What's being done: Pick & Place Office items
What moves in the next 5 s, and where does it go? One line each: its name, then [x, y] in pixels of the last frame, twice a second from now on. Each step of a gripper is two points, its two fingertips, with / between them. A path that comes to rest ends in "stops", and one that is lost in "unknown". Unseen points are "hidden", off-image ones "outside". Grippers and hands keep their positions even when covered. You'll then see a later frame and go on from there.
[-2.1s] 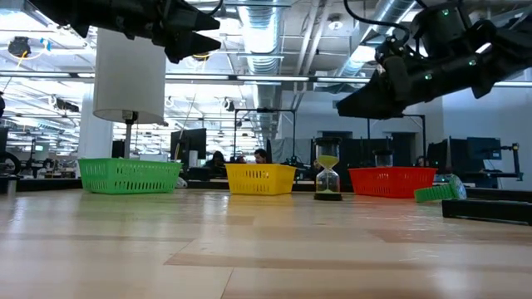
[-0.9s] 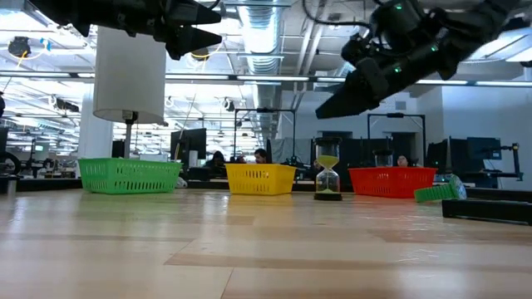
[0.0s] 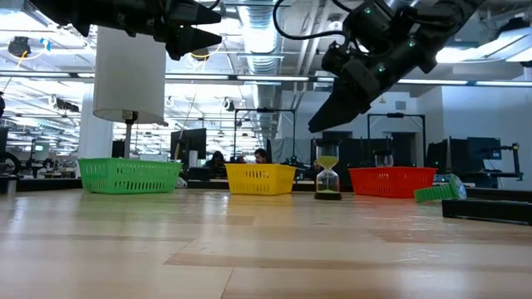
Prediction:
small hourglass with yellow sand: [327, 169] [328, 169] [328, 169] [328, 169] [328, 169] [333, 163] [342, 155] [356, 159] [369, 162] [376, 164] [374, 167]
robot's right gripper: [309, 126]/[309, 131] [311, 141]/[312, 144] [318, 146]/[318, 148] [319, 148]/[319, 150] [319, 148]/[319, 150] [319, 149]/[320, 151] [336, 127]/[336, 131] [368, 103]/[374, 104] [371, 135]/[381, 135] [361, 150]/[371, 149] [362, 151]/[373, 150]

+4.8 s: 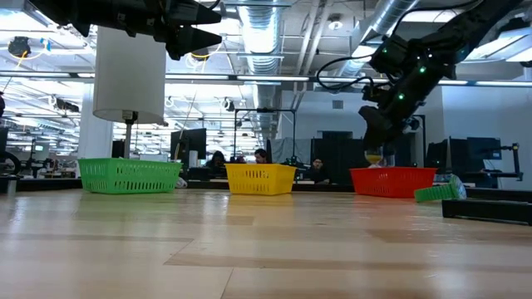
robot's right gripper: [362, 150]/[372, 150] [362, 151]/[373, 150] [363, 138]/[374, 137] [356, 112]/[363, 115] [349, 105]/[349, 115] [359, 107]/[355, 118] [430, 144]/[427, 151] [449, 124]/[444, 139] [496, 140]/[491, 154] [471, 185]/[473, 192] [487, 222]/[483, 218]

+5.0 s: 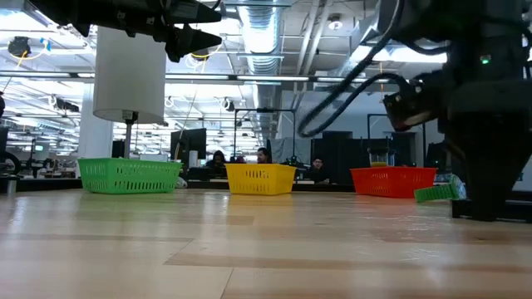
black stapler: [495, 211] [471, 191] [395, 129] [325, 56] [298, 38] [283, 33] [267, 28] [261, 76] [257, 136] [232, 181] [220, 185]
robot's left gripper: [222, 39]/[221, 18] [222, 39]/[221, 18] [222, 39]/[221, 18] [235, 43]/[236, 19] [276, 63]/[281, 43] [291, 50]/[295, 26] [291, 49]/[295, 25] [291, 45]/[294, 27] [292, 44]/[294, 29] [291, 57]/[292, 51] [283, 91]/[283, 88]
robot's right gripper: [487, 222]/[483, 218] [476, 217]/[470, 215] [398, 138]/[396, 145] [317, 45]/[317, 56] [292, 30]/[292, 42] [286, 11]/[286, 24] [269, 19]/[269, 33] [269, 20]/[270, 34] [270, 20]/[271, 36] [282, 57]/[284, 69] [323, 102]/[322, 111]

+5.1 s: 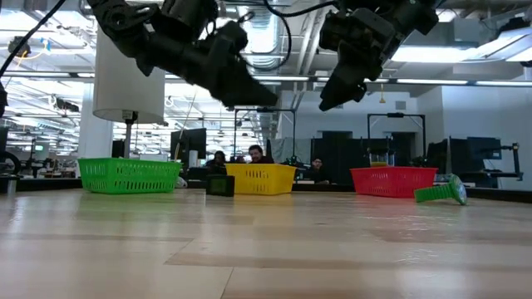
black stapler: [220, 185] [220, 185] [217, 185] [213, 185] [198, 167] [166, 122] [122, 148] [121, 166] [123, 176] stops
robot's left gripper: [276, 104]/[277, 101] [232, 161]/[230, 163] [230, 178]/[225, 183] [229, 191]/[226, 195] [228, 183]/[227, 184] [182, 132]/[182, 132] [134, 154]/[136, 154] [133, 169]/[136, 170] [146, 162]/[154, 162] [192, 92]/[196, 83] [198, 80]/[201, 72]
robot's right gripper: [322, 99]/[321, 109] [319, 97]/[318, 107] [319, 97]/[318, 107] [319, 97]/[318, 107] [319, 97]/[318, 107] [319, 96]/[317, 106] [317, 95]/[316, 105] [317, 94]/[315, 104] [317, 94]/[315, 104] [302, 82]/[302, 93] [351, 75]/[333, 95]

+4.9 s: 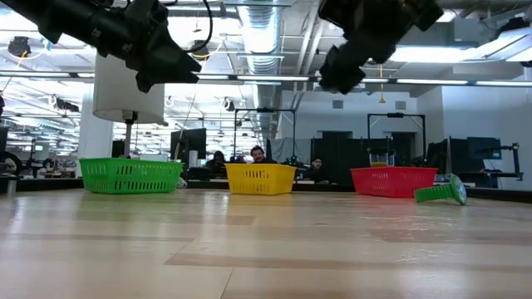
green flashlight: [443, 191] [443, 191] [443, 191] [441, 191] [358, 171] [274, 150] hidden hidden hidden hidden hidden
robot's left gripper: [199, 79]/[201, 71] [199, 79]/[201, 70] [199, 78]/[201, 70] [199, 79]/[201, 70] [199, 78]/[201, 70] [199, 78]/[201, 69] [200, 78]/[202, 69] [196, 40]/[192, 26] [187, 1]/outside [41, 61]/[17, 33] outside
robot's right gripper: [336, 69]/[322, 87] [414, 153]/[405, 157] [423, 194]/[425, 190] [426, 199]/[425, 197] [291, 115]/[291, 115] [251, 124]/[251, 124] [257, 132]/[263, 132] [251, 137]/[257, 139] [244, 124]/[249, 128] [258, 134]/[264, 140] [257, 131]/[261, 137]

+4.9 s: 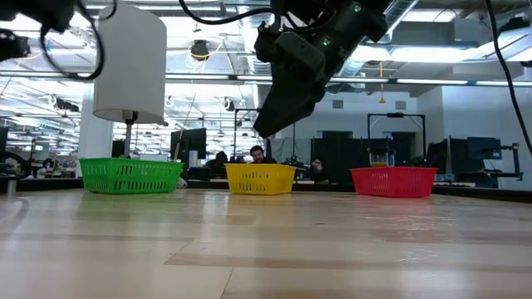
hourglass with yellow sand and black caps: hidden hidden hidden hidden hidden hidden [175, 78] [309, 94] [335, 132] [303, 167] [279, 185]
robot's left gripper: outside outside outside outside outside outside [185, 58]/[187, 31] [311, 101]/[315, 94] [322, 130]/[324, 123] [287, 160]/[286, 155] [295, 159]/[294, 155]
robot's right gripper: [257, 131]/[261, 137] [257, 131]/[261, 137] [257, 131]/[262, 137] [258, 132]/[262, 138] [305, 113]/[304, 120] [383, 93]/[372, 104] [398, 57]/[382, 70] [436, 70]/[419, 83] [436, 70]/[419, 84] [435, 86]/[417, 97] [434, 84]/[416, 96]

